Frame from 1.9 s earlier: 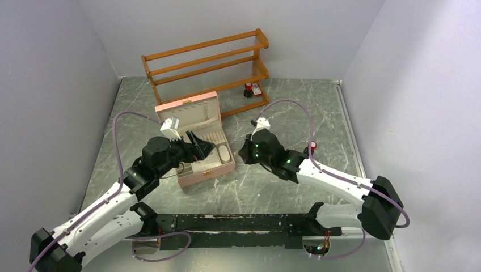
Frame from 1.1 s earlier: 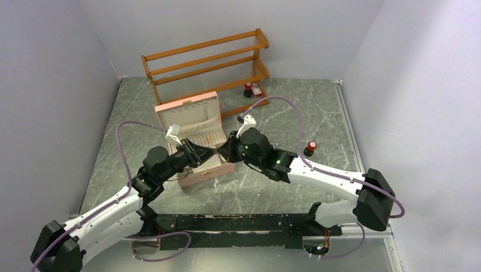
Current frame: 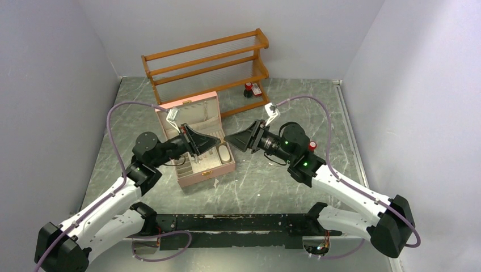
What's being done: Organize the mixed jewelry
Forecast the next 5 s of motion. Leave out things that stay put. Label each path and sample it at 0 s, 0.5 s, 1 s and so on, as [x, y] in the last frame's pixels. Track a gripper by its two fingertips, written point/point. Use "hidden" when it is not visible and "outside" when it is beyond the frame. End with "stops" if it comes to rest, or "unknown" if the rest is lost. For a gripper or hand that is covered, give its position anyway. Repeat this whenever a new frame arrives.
robot's left gripper: [219, 140]/[219, 140] [221, 138]/[221, 138] [220, 139]/[220, 139] [217, 136]/[217, 141] [172, 125]/[188, 121] [137, 131]/[158, 123] [134, 135]/[156, 126] stops
robot's right gripper: [225, 137]/[230, 136] [224, 137]/[225, 136] [223, 137]/[224, 137] [223, 135]/[223, 135] [213, 131]/[213, 131] [204, 141]/[204, 141] stops

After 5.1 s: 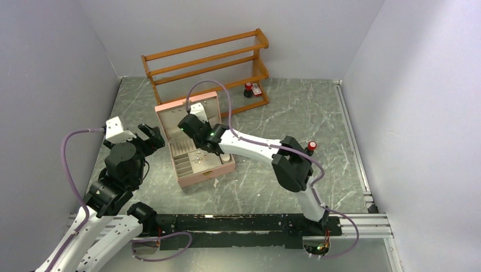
thin silver hoop necklace: [267, 143] hidden hidden [267, 143] [267, 143] [267, 143] [267, 143] hidden [247, 128] [230, 132] [221, 137]
robot's left gripper: [135, 135]/[157, 127] [139, 135]/[161, 127] [157, 132]/[179, 130] [169, 133]/[190, 132] [169, 134]/[190, 133] [169, 133]/[190, 133] [169, 134]/[189, 133] [175, 135]/[195, 134] [195, 121]/[210, 117] [206, 126]/[216, 119] [214, 131]/[218, 128]
robot's right gripper: [200, 139]/[206, 137] [214, 132]/[218, 131] [269, 140]/[280, 144] [262, 137]/[272, 141] [265, 142]/[273, 145] [268, 143]/[272, 145] [269, 143]/[271, 144] [259, 133]/[261, 133] [246, 123]/[248, 122] [220, 141]/[221, 139] [212, 147]/[213, 144]

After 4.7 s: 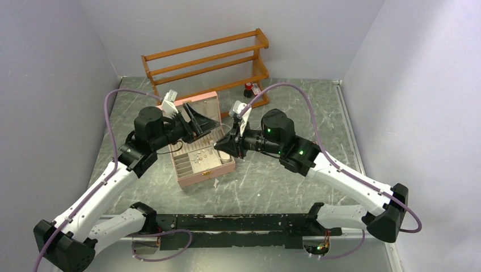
thin silver hoop necklace: [224, 136] [218, 137] [215, 131] [208, 124] [204, 123] [204, 124] [203, 125] [196, 126] [182, 128] [177, 127] [178, 125]
robot's left gripper: [210, 130]/[218, 123] [216, 130]/[217, 130] [215, 127]/[215, 127] [199, 116]/[199, 116] [195, 114]/[195, 114] [195, 116]/[195, 116] [194, 115]/[195, 115] [177, 126]/[188, 120] [140, 127]/[155, 119] stops
robot's right gripper: [215, 146]/[216, 143] [211, 150]/[212, 147] [209, 146]/[213, 139] [222, 134]/[231, 128] [214, 130]/[220, 130] [211, 130]/[213, 130] [212, 128]/[212, 128] [208, 126]/[208, 126] [191, 128]/[191, 128] [188, 123]/[188, 123] [192, 120]/[192, 120]

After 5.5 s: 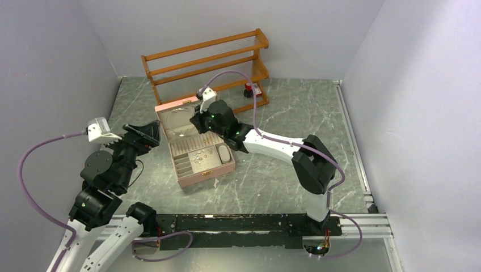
robot's left gripper: [140, 127]/[157, 120] [141, 127]/[157, 120] [141, 127]/[158, 120] [146, 128]/[163, 121] [162, 137]/[178, 129] [163, 137]/[180, 129] [162, 136]/[179, 128] stops
robot's right gripper: [191, 119]/[191, 119] [192, 116]/[192, 116] [194, 116]/[197, 115] [197, 118]/[205, 117] [200, 123]/[207, 128] [193, 125]/[201, 126] [193, 121]/[197, 121] [195, 121]/[195, 121] [194, 114]/[194, 114] stops

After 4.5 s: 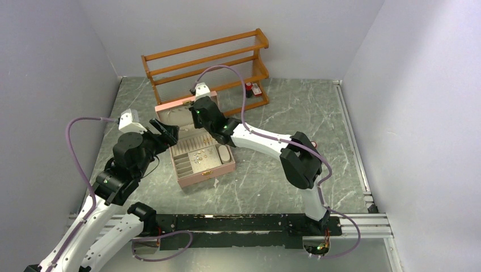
robot's left gripper: [160, 134]/[177, 126] [160, 134]/[177, 126] [160, 134]/[177, 126] [161, 137]/[177, 129] [161, 138]/[178, 130] [162, 138]/[179, 131] [163, 140]/[180, 132] [167, 141]/[184, 134] [176, 142]/[189, 136] [183, 134]/[191, 131] [181, 127]/[189, 124]
robot's right gripper: [194, 114]/[194, 114] [191, 115]/[194, 114] [195, 119]/[204, 118] [195, 123]/[203, 129] [198, 122]/[203, 127] [196, 120]/[200, 125] [194, 124]/[197, 128] [195, 129]/[195, 129] stops

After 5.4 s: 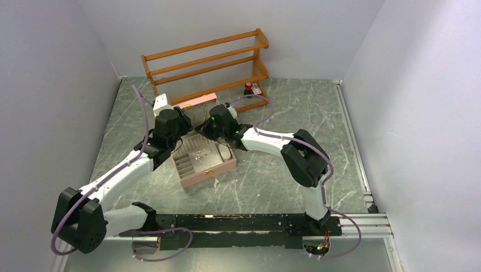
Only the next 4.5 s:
pink jewelry box: [196, 140] [197, 140] [197, 140] [197, 140] [197, 140] [197, 140] [197, 141] [200, 150] [203, 154] [205, 156]
robot's left gripper: [180, 122]/[189, 119] [181, 119]/[189, 116] [181, 119]/[189, 116] [187, 121]/[196, 119] [170, 120]/[190, 116] [154, 111]/[176, 104] [152, 111]/[174, 105] [155, 114]/[177, 109] [166, 136]/[184, 133] [173, 163]/[188, 161]
robot's right gripper: [196, 130]/[196, 130] [197, 127]/[197, 127] [199, 120]/[199, 121] [217, 115]/[220, 116] [224, 110]/[236, 111] [213, 83]/[227, 86] [211, 96]/[219, 97] [218, 117]/[226, 117] [229, 154]/[236, 154] [227, 157]/[235, 156]

